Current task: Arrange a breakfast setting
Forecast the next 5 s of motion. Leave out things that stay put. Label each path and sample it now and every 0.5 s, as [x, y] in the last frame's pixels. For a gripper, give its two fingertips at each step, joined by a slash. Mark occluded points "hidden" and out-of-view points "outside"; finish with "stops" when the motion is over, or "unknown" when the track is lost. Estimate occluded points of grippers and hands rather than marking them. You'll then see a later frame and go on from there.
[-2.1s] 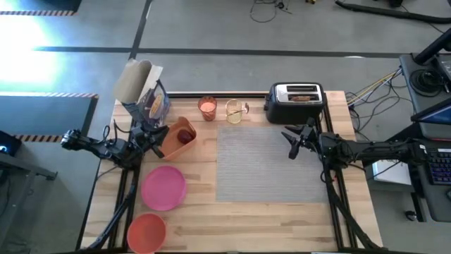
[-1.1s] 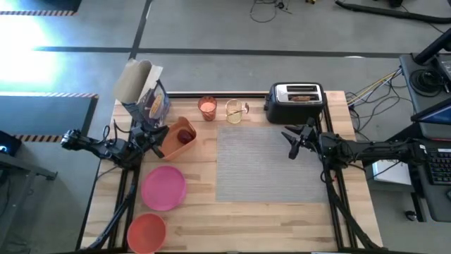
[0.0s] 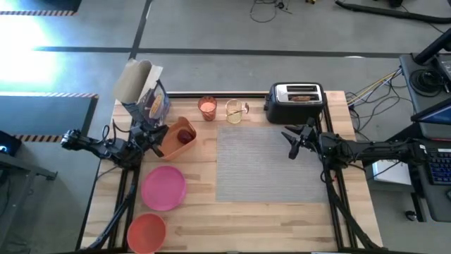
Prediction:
orange rectangular container: [176, 138] [176, 138] [176, 138] [176, 138] [176, 138] [176, 138] [176, 138] [175, 138] [181, 138] [186, 139] [216, 145]
dark red fruit: [185, 136] [185, 136] [185, 136] [185, 136] [185, 136] [185, 136] [185, 136] hidden hidden [198, 136] [227, 144]
robot's left gripper: [167, 126]/[168, 127] [167, 126]/[168, 127] [169, 128]/[169, 129] [169, 128]/[170, 129] [177, 141]/[178, 143] [178, 150]/[179, 151] [178, 147]/[182, 152] [180, 144]/[184, 149] [180, 153]/[181, 153] [189, 153]/[189, 153] [214, 158]/[214, 158]

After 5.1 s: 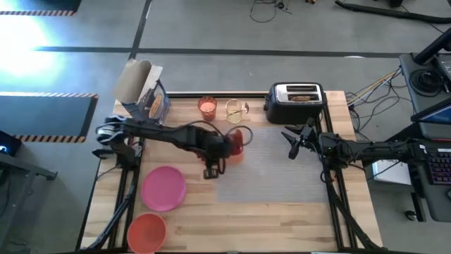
orange rectangular container: [223, 147] [238, 150] [241, 154] [243, 156] [243, 156] [241, 152] [239, 151] [238, 151] [239, 150] [254, 142] [271, 162]
dark red fruit: [235, 145] [249, 150] [249, 153] [249, 156] [249, 157] [248, 154] [248, 153] [248, 153] [249, 153] [262, 153] [273, 164]
robot's left gripper: [219, 160]/[219, 160] [235, 165]/[235, 165] [239, 167]/[239, 167] [239, 169]/[239, 170] [240, 165]/[239, 171] [234, 154]/[233, 161] [214, 153]/[215, 160] [212, 163]/[213, 170] [205, 163]/[207, 170] [206, 161]/[208, 168] [208, 156]/[210, 163]
robot's right gripper: [281, 133]/[283, 129] [280, 133]/[283, 129] [281, 132]/[284, 129] [281, 131]/[283, 129] [279, 139]/[281, 136] [283, 140]/[284, 136] [278, 161]/[276, 153] [264, 160]/[261, 154] [263, 163]/[260, 158] [266, 160]/[266, 160] [280, 181]/[280, 181]

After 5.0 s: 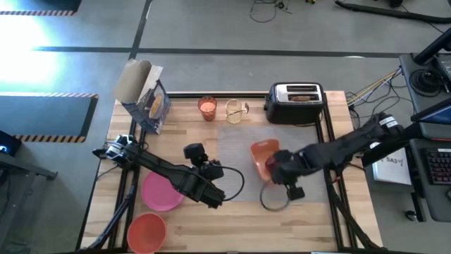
orange rectangular container: [271, 162] [293, 186] [311, 209] [314, 223] [320, 223] stops
dark red fruit: [273, 164] [295, 175] [312, 196] [313, 207] [320, 206] stops
robot's left gripper: [208, 156]/[210, 163] [209, 154]/[211, 160] [209, 154]/[211, 161] [210, 152]/[212, 159] [210, 152]/[212, 159] [210, 152]/[212, 159] [203, 159]/[204, 166] [203, 177]/[203, 185] [211, 175]/[210, 182] [231, 159]/[231, 165] [242, 160]/[243, 166]
robot's right gripper: [280, 181]/[280, 181] [298, 211]/[298, 211] [316, 242]/[316, 242] outside [325, 253]/[326, 252] outside/[333, 253] [328, 253]/[329, 247] [288, 218]/[288, 213] [287, 184]/[289, 180] [304, 170]/[306, 167] [306, 169]/[309, 166]

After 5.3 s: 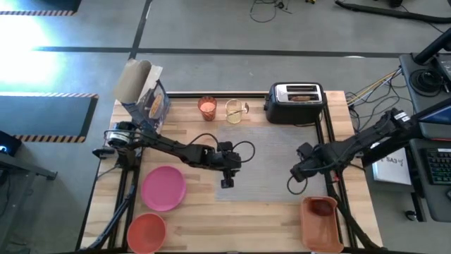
grey placemat: [270, 164] [270, 164] [270, 164] [270, 164] [258, 166] [241, 166] [237, 167] stops
robot's left gripper: [239, 164]/[240, 169] [236, 167]/[236, 173] [233, 168]/[233, 174] [230, 171]/[230, 176] [215, 173]/[215, 178] [198, 174]/[198, 179] [198, 175]/[198, 180] [201, 172]/[201, 178] [188, 190]/[189, 196] [179, 193]/[183, 198] [178, 196]/[182, 200]
robot's right gripper: [305, 167]/[307, 165] [294, 169]/[296, 167] [292, 166]/[294, 165] [290, 167]/[292, 165] [277, 169]/[278, 168] [271, 170]/[272, 168] [271, 171]/[272, 169] [270, 173]/[272, 171] [264, 170]/[266, 168] stops

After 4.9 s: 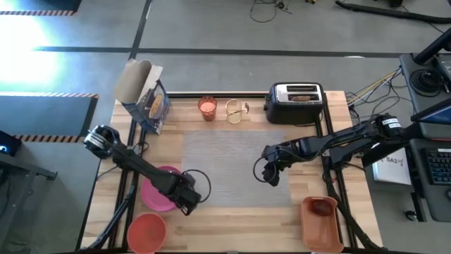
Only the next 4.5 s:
pink plate: [163, 188] [163, 188] [163, 186] [174, 185] [203, 176] [240, 166] [257, 174] stops
robot's left gripper: [178, 196]/[182, 200] [179, 195]/[183, 199] [181, 198]/[182, 199] [186, 202]/[186, 202] [213, 188]/[213, 188] [244, 184]/[244, 184] [254, 192]/[254, 192] [254, 191]/[254, 193] [241, 187]/[241, 190] [212, 178]/[213, 182]
robot's right gripper: [263, 173]/[264, 168] [263, 173]/[264, 168] [263, 173]/[264, 168] [263, 173]/[265, 168] [274, 172]/[275, 167] [284, 165]/[287, 161] stops

